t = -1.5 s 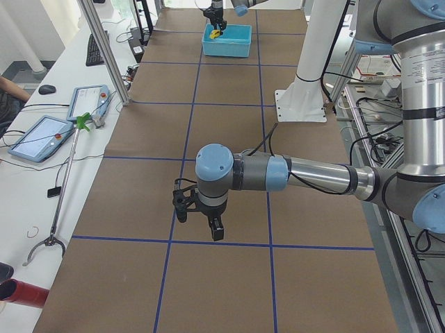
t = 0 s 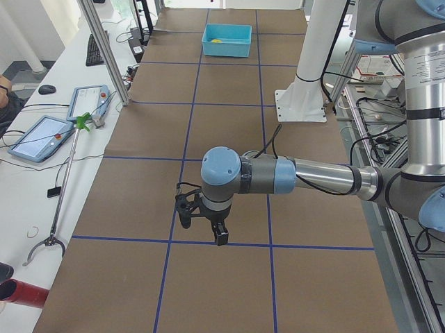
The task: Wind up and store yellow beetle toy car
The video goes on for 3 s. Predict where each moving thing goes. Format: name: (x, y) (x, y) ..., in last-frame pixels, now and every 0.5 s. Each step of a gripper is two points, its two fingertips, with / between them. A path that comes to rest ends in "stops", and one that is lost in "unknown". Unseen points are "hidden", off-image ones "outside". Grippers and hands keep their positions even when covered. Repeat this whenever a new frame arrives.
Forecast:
robot's right gripper: (214, 6)/outside (217, 6)/(219, 0) stops

